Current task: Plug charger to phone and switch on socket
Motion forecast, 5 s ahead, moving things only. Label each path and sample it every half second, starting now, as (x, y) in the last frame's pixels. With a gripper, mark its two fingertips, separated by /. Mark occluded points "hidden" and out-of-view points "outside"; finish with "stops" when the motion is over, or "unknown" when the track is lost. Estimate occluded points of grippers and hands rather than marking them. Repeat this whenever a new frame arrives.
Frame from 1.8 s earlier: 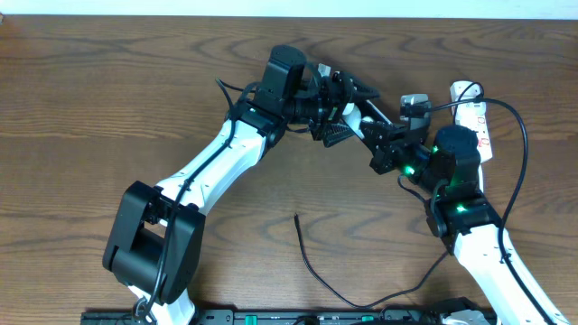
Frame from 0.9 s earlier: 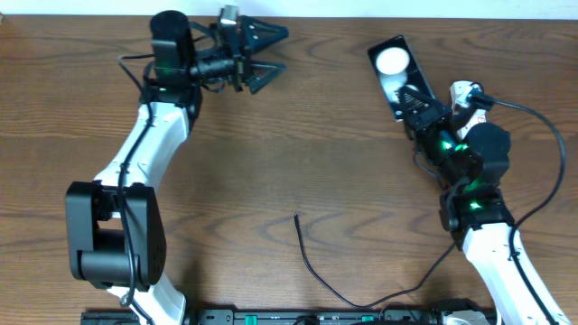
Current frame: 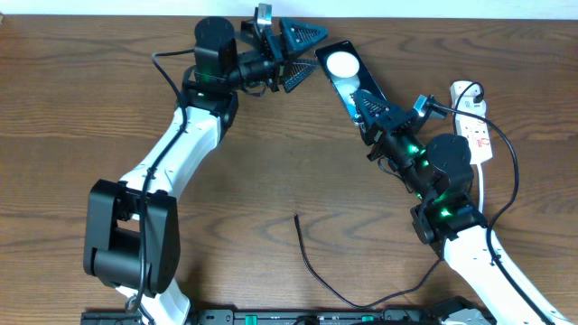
black Galaxy phone: (350, 83) (345, 87) (344, 88) (345, 86) (347, 85) (338, 84) (292, 75) (215, 64) (191, 74) (176, 78) (173, 79)
robot's left gripper: (318, 60)/(326, 33) (334, 62)/(345, 35) (337, 56)/(343, 41) (344, 53)/(345, 50) (344, 52)/(345, 51) (347, 55)/(348, 53) (285, 31)/(285, 30) (198, 33)/(197, 32) (187, 41)/(187, 40) (170, 41)/(169, 40) (169, 42)/(169, 41)
robot's right gripper: (355, 94)/(355, 94) (345, 99)/(345, 99) (345, 101)/(345, 101) (347, 98)/(347, 98) (347, 98)/(347, 98) (354, 81)/(341, 115) (351, 85)/(342, 118) (328, 104)/(346, 122) (278, 150)/(312, 154) (278, 192)/(321, 187) (274, 225)/(313, 218)

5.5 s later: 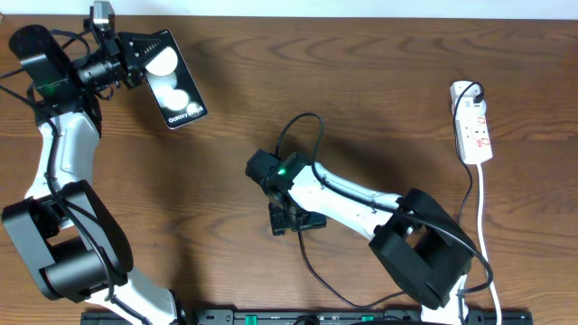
black Galaxy phone: (173, 79) (173, 79) (173, 79) (176, 79) (190, 77) (205, 71) (204, 69) stops
black charger cable: (426, 275) (426, 275) (426, 275) (398, 255) (375, 228) (362, 218) (360, 216) stops
robot's left gripper: (169, 42)/(169, 41) (169, 42)/(169, 41) (169, 42)/(169, 41) (169, 42)/(169, 41) (196, 41)/(196, 40) (200, 34)/(200, 33) (200, 32)/(199, 31) stops
robot's right gripper: (284, 230)/(311, 226) (292, 231)/(303, 230) (297, 231)/(297, 231) (258, 177)/(258, 177) (242, 151)/(242, 151) (229, 145)/(229, 145) (227, 140)/(227, 140) (225, 133)/(225, 133) (227, 130)/(227, 130) stops

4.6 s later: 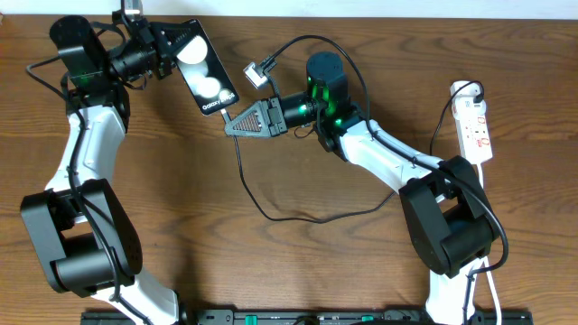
black Galaxy phone: (203, 68) (202, 66) (202, 67) (202, 70) (202, 70) (198, 75) (165, 74) (157, 80) (193, 91) (226, 139) (235, 175)
black charger cable: (358, 213) (358, 213) (357, 213) (357, 213) (357, 212) (354, 210) (338, 199) (331, 193) (333, 199) (347, 226) (361, 253)
robot's left gripper: (198, 31)/(198, 30) (196, 29)/(196, 29) (197, 31)/(197, 30) (199, 33)/(199, 32) (199, 33)/(198, 32) (205, 38)/(204, 37) (145, 38)/(144, 37) (147, 42)/(147, 41) (196, 52)/(196, 51) (228, 131)/(229, 130) (238, 150)/(239, 149)
robot's right gripper: (227, 130)/(227, 130) (227, 128)/(227, 128) (227, 130)/(227, 130) (226, 130)/(226, 130) (225, 128)/(225, 128) (222, 115)/(228, 123) (233, 118)/(240, 128) (265, 142)/(293, 157) (310, 125)/(352, 129) (316, 122)/(360, 124) (303, 128)/(347, 126)

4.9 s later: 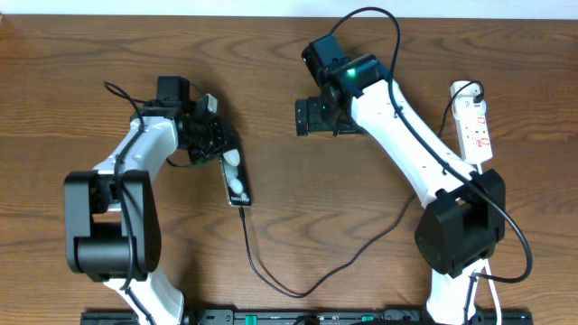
black charger cable: (361, 252) (361, 255) (369, 265) stops
robot's left gripper: (236, 146)/(238, 145) (238, 155)/(239, 154) (236, 156)/(244, 152) (222, 161)/(239, 154) (207, 163)/(233, 153) (192, 165)/(226, 154) (166, 124)/(208, 121) (150, 110)/(198, 108) (150, 111)/(198, 109) (138, 144)/(189, 143) (129, 140)/(183, 142)

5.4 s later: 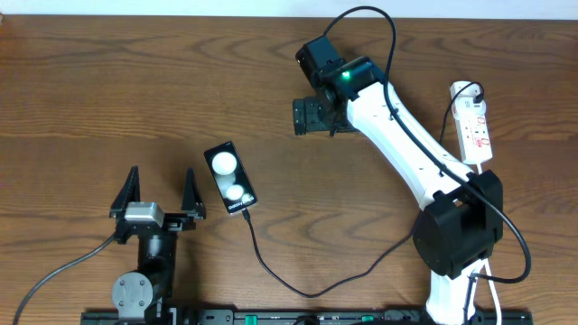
robot's left gripper: (140, 167)/(190, 169) (153, 184)/(198, 184) stops
robot's right gripper: (304, 124)/(348, 122) (304, 124)/(348, 122) (304, 124)/(348, 122) (304, 124)/(348, 122) (304, 103)/(348, 101) (316, 76)/(365, 72) (383, 110)/(431, 116) (433, 160)/(477, 175) (446, 177)/(489, 194) (442, 179)/(493, 189) (435, 181)/(488, 187)

